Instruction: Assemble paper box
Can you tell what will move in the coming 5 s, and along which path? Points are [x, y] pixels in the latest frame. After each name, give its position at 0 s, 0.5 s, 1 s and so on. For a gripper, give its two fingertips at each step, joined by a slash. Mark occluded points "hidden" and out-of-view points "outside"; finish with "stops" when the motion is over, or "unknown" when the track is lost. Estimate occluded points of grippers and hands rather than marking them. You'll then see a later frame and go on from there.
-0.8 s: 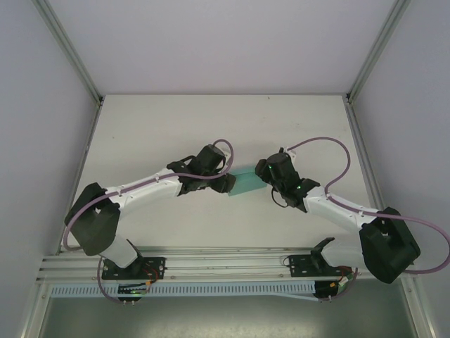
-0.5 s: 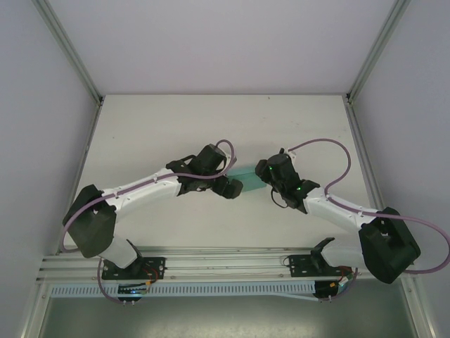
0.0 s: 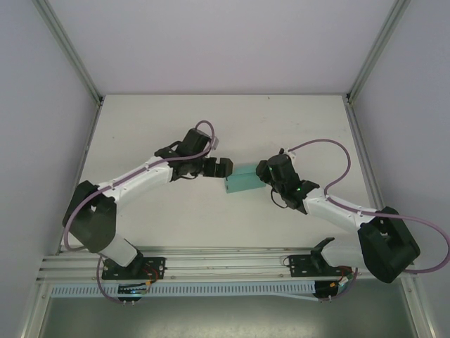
robot's left gripper: [209, 166]/[230, 167] [219, 175]/[227, 173] [224, 172]/[225, 172] [225, 172]/[226, 171] [213, 171]/[227, 169] [209, 160]/[229, 158] [221, 162]/[228, 162] [225, 164]/[225, 164] [226, 163]/[226, 163] [220, 160]/[231, 163] [215, 156]/[233, 160]
robot's right gripper: [261, 164]/[268, 168] [260, 164]/[267, 167] [263, 164]/[266, 165] [264, 164]/[266, 164] [261, 163]/[268, 165] [258, 155]/[271, 157] [263, 163]/[271, 165] [264, 163]/[266, 163] [265, 163]/[267, 164] [261, 154]/[281, 156] [251, 157]/[269, 145]

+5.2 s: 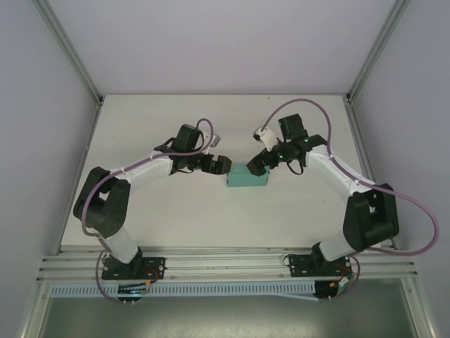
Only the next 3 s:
teal paper box: [247, 175] [247, 175] [248, 173] [248, 165] [247, 151] [244, 154] [243, 160]
robot's left gripper: [214, 162]/[231, 165] [214, 165]/[231, 168] [214, 166]/[231, 169] [208, 171]/[227, 173] [188, 166]/[210, 167] [180, 170]/[203, 170] [182, 172]/[205, 172]
robot's right gripper: [249, 165]/[263, 149] [245, 182]/[252, 161] [250, 181]/[253, 167] [250, 170]/[253, 161] [249, 153]/[252, 144] [247, 165]/[250, 147] [246, 184]/[249, 160]

